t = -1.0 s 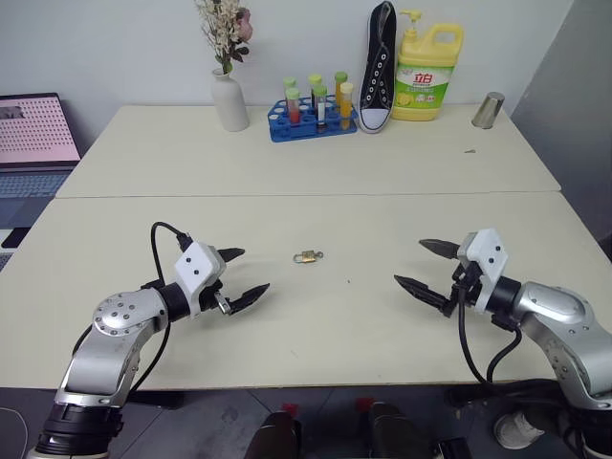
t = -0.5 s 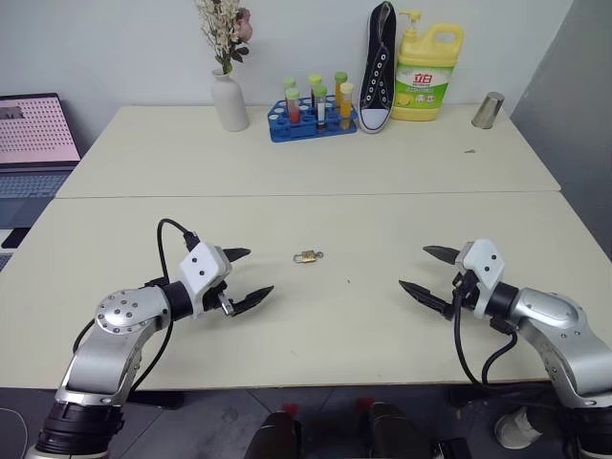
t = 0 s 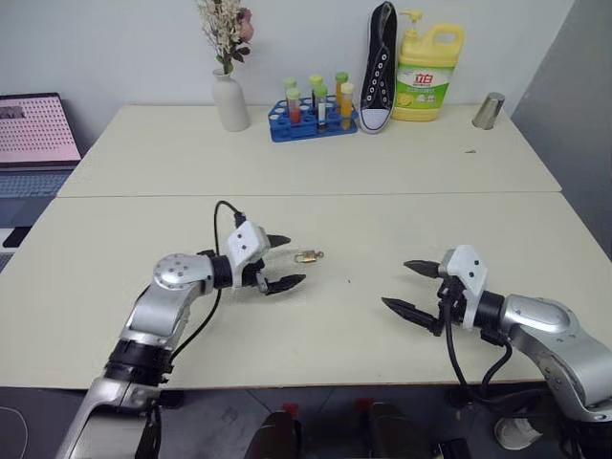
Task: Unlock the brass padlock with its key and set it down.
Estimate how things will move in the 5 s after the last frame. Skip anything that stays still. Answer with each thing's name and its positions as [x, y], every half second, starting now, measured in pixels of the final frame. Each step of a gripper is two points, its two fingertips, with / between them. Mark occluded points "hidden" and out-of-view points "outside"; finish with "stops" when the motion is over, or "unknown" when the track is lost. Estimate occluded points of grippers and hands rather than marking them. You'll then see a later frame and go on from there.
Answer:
brass padlock: [305, 256] [305, 256] [309, 256] [312, 259] [325, 274] [336, 280] [341, 283] stops
small silver key: [318, 254] [318, 254] [322, 254] [324, 258] [340, 274] [353, 281] [357, 285] [360, 285] stops
left gripper: [292, 240]/[306, 275] [297, 238]/[309, 270] [307, 237]/[317, 270] [315, 254]/[317, 266] [332, 268]/[330, 282] [342, 271]/[339, 286] [346, 273]/[342, 290] [348, 274]/[345, 290] stops
right gripper: [403, 263]/[381, 297] [398, 263]/[373, 295] [398, 263]/[373, 295] [399, 263]/[374, 295] [399, 256]/[374, 294] [372, 273]/[354, 309] [361, 273]/[344, 308] [355, 283]/[354, 288] [357, 283]/[356, 288] [356, 293]/[355, 295] [355, 287]/[353, 292]

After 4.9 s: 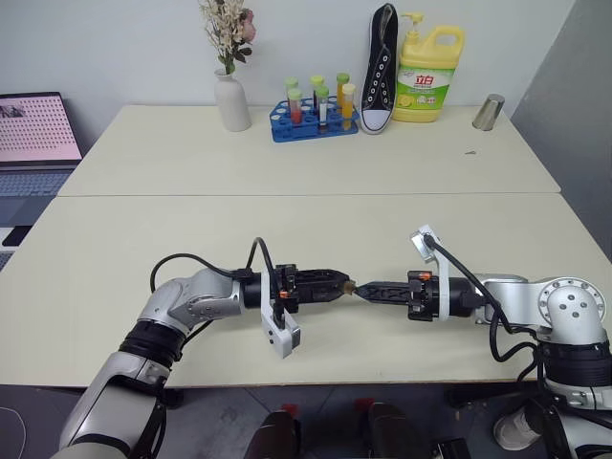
brass padlock: [344, 287] [345, 284] [345, 281] [345, 280] [345, 280] [344, 279] [350, 275] [345, 275] [346, 274] [348, 271] [351, 276]
small silver key: [360, 290] [360, 286] [360, 283] [360, 281] [360, 281] [360, 281] [366, 277] [362, 277] [363, 277] [364, 276] [366, 282]
left gripper: [350, 277]/[345, 292] [350, 275]/[345, 289] [350, 273]/[345, 287] [350, 272]/[345, 286] [350, 272]/[345, 286] [343, 263]/[342, 285] [324, 233]/[332, 269] [342, 262]/[341, 273] [346, 279]/[345, 283] [345, 268]/[346, 272] [319, 274]/[320, 298]
right gripper: [355, 289]/[354, 292] [355, 282]/[349, 295] [356, 274]/[344, 298] [351, 273]/[343, 291] [346, 275]/[343, 282] [347, 276]/[343, 283] [355, 272]/[350, 280] [352, 271]/[348, 280] [352, 270]/[348, 279] [353, 270]/[348, 278] [356, 275]/[351, 284]

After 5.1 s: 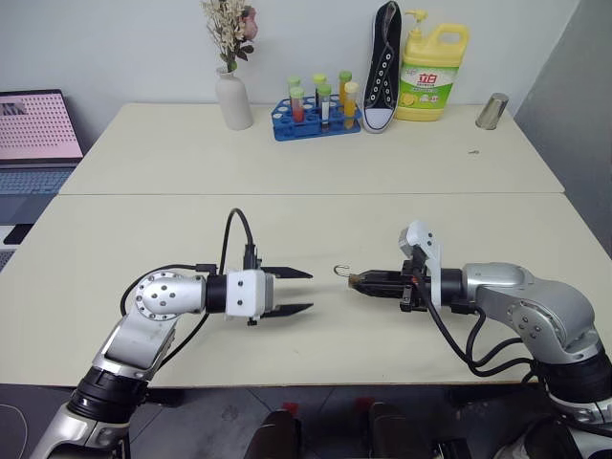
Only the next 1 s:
small silver key: [366, 283] [355, 288] [363, 286]
left gripper: [313, 276]/[314, 305] [308, 262]/[309, 312] [299, 259]/[307, 307]
right gripper: [357, 276]/[352, 285] [347, 282]/[342, 291] [388, 261]/[373, 294]

